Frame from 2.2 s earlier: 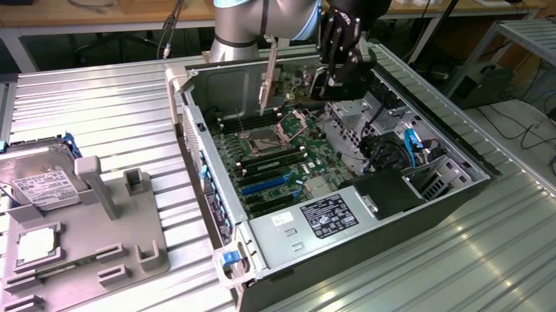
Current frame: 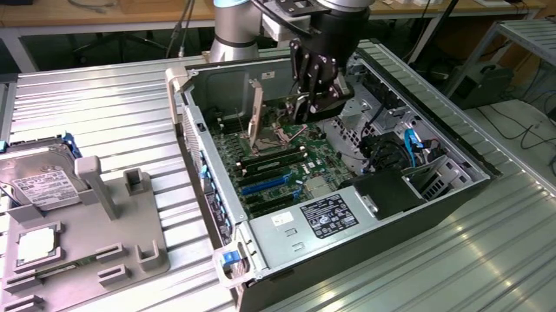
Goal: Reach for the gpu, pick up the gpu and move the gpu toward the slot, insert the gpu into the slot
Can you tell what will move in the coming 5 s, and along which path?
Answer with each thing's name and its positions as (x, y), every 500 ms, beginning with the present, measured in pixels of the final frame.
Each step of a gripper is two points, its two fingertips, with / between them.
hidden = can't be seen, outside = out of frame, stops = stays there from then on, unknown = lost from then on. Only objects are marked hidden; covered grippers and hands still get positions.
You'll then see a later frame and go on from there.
graphics card with metal bracket: (297, 113) (293, 118) (290, 123) (287, 125) (285, 127) (283, 129) (281, 130) (280, 132) (279, 134) stops
gripper: (302, 110)/(308, 118) (298, 115)/(304, 123) (296, 119)/(301, 127) (294, 121)/(299, 129) (290, 124)/(295, 132) (289, 126)/(294, 134) (288, 128)/(293, 136) (287, 129)/(292, 137) (284, 132)/(289, 140) (283, 134)/(288, 142) (281, 136)/(286, 144)

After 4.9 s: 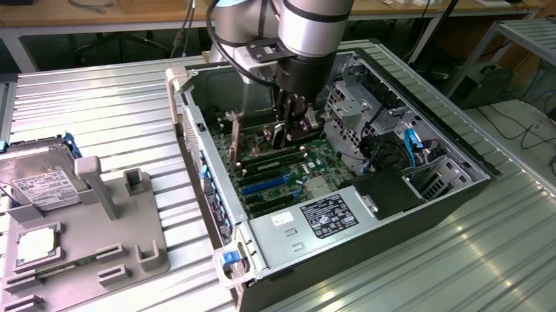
graphics card with metal bracket: (277, 136) (275, 140) (273, 143) (270, 146) (270, 149) (269, 152) (269, 155) (269, 157) (268, 160) stops
gripper: (282, 136)/(287, 144) (280, 138)/(285, 146) (278, 141)/(283, 149) (275, 146)/(280, 153) (275, 149)/(279, 157) (275, 152)/(279, 159) (275, 154)/(279, 162) (275, 156)/(279, 164) (275, 158)/(279, 166) stops

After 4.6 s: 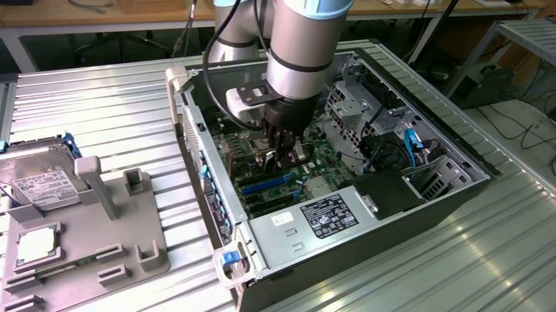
graphics card with metal bracket: (268, 163) (267, 165) (267, 166) (267, 168) (267, 169) (266, 171) (266, 172) stops
gripper: (274, 160)/(279, 168) (274, 162)/(278, 170) (273, 164)/(277, 172) (273, 165)/(277, 173) (272, 167)/(276, 175) (271, 168)/(275, 176) (270, 169)/(274, 177) stops

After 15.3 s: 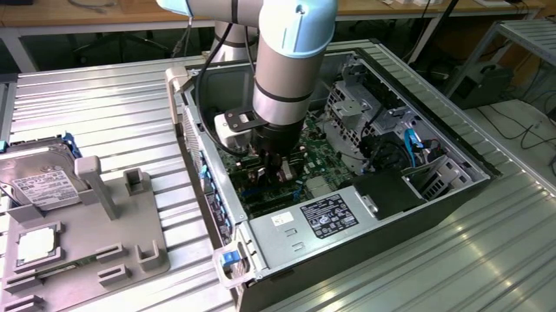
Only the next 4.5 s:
gripper: (264, 177)/(268, 185) (263, 178)/(267, 186) (263, 179)/(267, 187) (263, 179)/(267, 187) (263, 176)/(268, 187) (264, 171)/(269, 182) (265, 167)/(270, 178) (266, 163)/(272, 175) (267, 160)/(273, 171) (268, 161)/(272, 169)

